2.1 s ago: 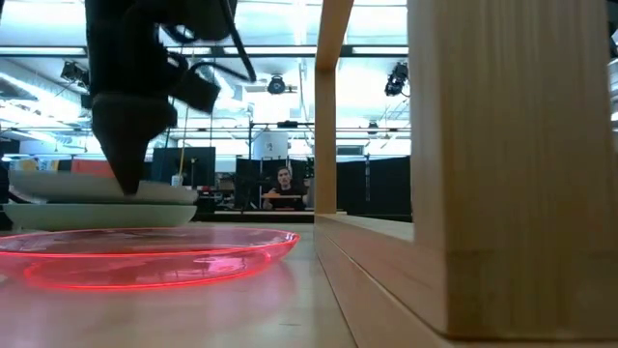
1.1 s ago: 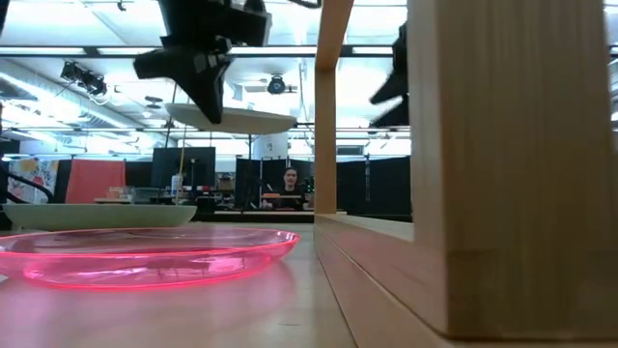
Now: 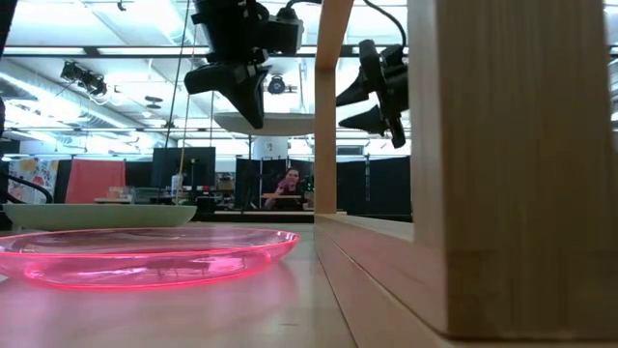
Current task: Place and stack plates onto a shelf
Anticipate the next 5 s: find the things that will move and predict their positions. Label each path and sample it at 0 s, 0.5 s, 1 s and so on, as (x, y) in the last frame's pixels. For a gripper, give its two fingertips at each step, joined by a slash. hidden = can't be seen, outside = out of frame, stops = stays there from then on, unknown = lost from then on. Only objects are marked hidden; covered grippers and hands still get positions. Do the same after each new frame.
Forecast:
white plate: (274, 124) (290, 119) (295, 111) (297, 101) (300, 101) (310, 109) (334, 94) (361, 74) (389, 54) (406, 14) hidden
robot's left gripper: (261, 125)/(260, 126) (282, 119)/(282, 120) (284, 118)/(284, 119) (286, 117)/(284, 120) (288, 115)/(284, 121) (290, 113)/(283, 123) (283, 115)/(277, 123) (237, 93)/(230, 95) (212, 105)/(208, 105) (217, 112)/(214, 111) (217, 112)/(214, 110)
robot's right gripper: (330, 103)/(339, 121) (330, 102)/(339, 120) (333, 110)/(338, 120) (334, 110)/(335, 112) (335, 110)/(336, 113) (344, 115)/(346, 117) (353, 119)/(353, 121) (382, 93)/(383, 95) (420, 67)/(421, 70) (456, 56)/(456, 60) (576, 25)/(575, 31)

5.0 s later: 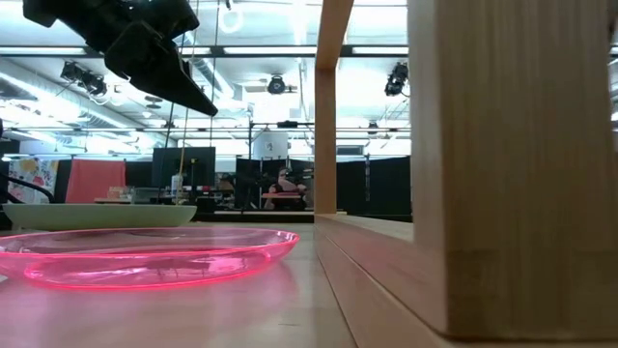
robot's right gripper: (576, 25)/(575, 31) outside outside outside outside outside outside outside outside outside (517, 58)/(508, 91)

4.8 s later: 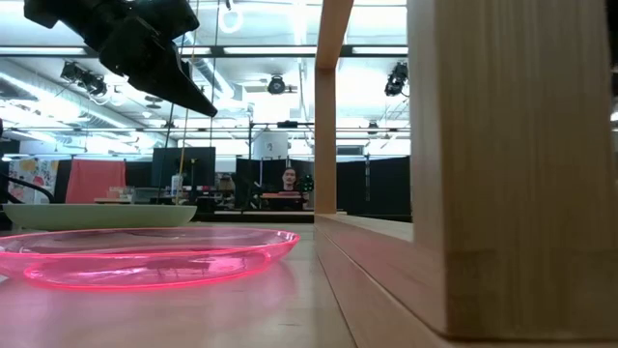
robot's left gripper: (216, 112)/(212, 110) (193, 107)/(180, 90) (69, 113)/(34, 82) outside outside outside outside outside outside outside outside
robot's right gripper: (606, 80)/(592, 116) (447, 37)/(441, 64) (423, 42)/(420, 65) stops

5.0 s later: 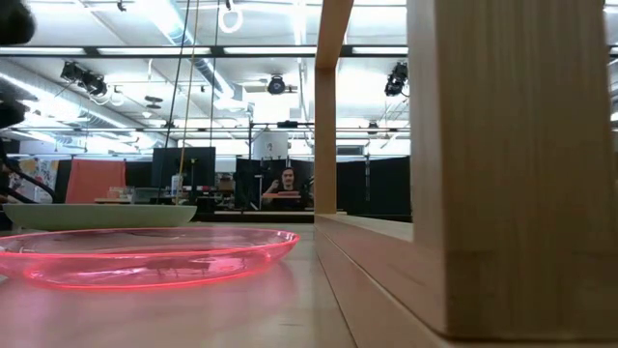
translucent blue plate: hidden (43, 27) (137, 30) (253, 43) (262, 87) (261, 99) (277, 109) (282, 106) (286, 99) (295, 84) (295, 85)
robot's left gripper: outside (40, 68)/(38, 66) (183, 42)/(182, 42) (237, 48)/(237, 48) (230, 80)/(230, 80) (227, 94)/(228, 94) (245, 103)/(245, 103) (249, 100)/(250, 99) (251, 96)/(252, 96) (259, 82)/(259, 81) (259, 82)/(259, 82)
robot's right gripper: (425, 42)/(421, 65) (425, 42)/(421, 65) (425, 42)/(421, 65) (419, 52)/(418, 70) (410, 49)/(412, 65) (369, 28)/(379, 42) (349, 78)/(362, 87) (336, 79)/(347, 90) (337, 80)/(348, 92) (336, 76)/(346, 89) (338, 79)/(344, 87)

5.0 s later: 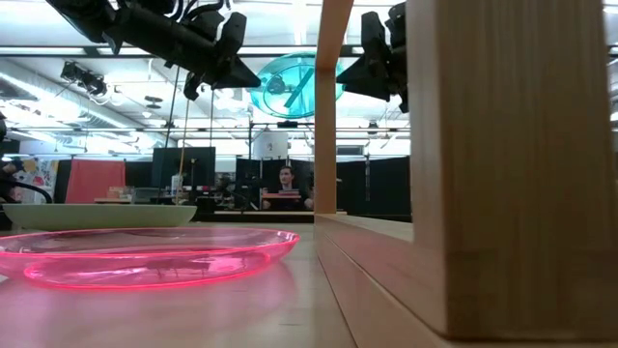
translucent blue plate: (295, 85) (297, 85) (300, 86) (303, 87) (320, 87) (334, 59) (381, 28) (449, 35) (517, 42) (512, 69) (502, 78)
robot's left gripper: (259, 82)/(259, 82) (259, 82)/(260, 81) (258, 82)/(260, 81) (256, 85)/(263, 78) (255, 86)/(264, 78) (252, 93)/(262, 86) (250, 99)/(260, 92) stops
robot's right gripper: (338, 79)/(344, 87) (341, 83)/(342, 84) (341, 83)/(342, 83) (347, 87)/(347, 87) (361, 99)/(361, 99) (370, 71)/(370, 71) (400, 45)/(400, 45) (456, 10)/(456, 10) (543, 55)/(543, 56) (528, 146)/(528, 147) (512, 143)/(511, 145)

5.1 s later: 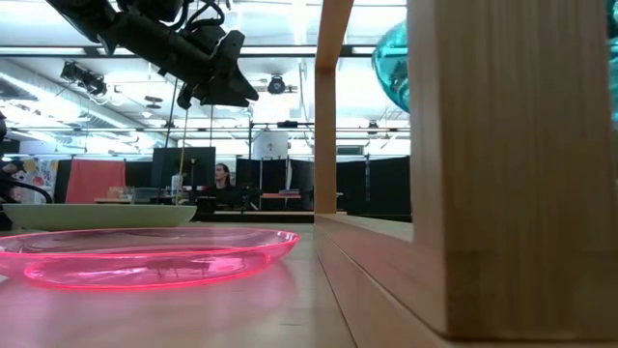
translucent blue plate: (502, 77) (470, 164) (458, 196) (458, 205) hidden hidden hidden hidden hidden hidden hidden
robot's left gripper: (249, 103)/(258, 96) (249, 103)/(258, 96) (249, 103)/(258, 96) (249, 103)/(258, 96) (249, 103)/(258, 96) (260, 101)/(266, 92) (197, 159)/(198, 148) (94, 183)/(83, 172) (76, 186)/(57, 182) (80, 201)/(62, 202) (77, 230)/(64, 236)
robot's right gripper: (512, 143)/(511, 145) (512, 139)/(510, 145) (512, 129)/(506, 155) (514, 121)/(504, 163) (525, 133)/(513, 175) (497, 144)/(484, 177) stops

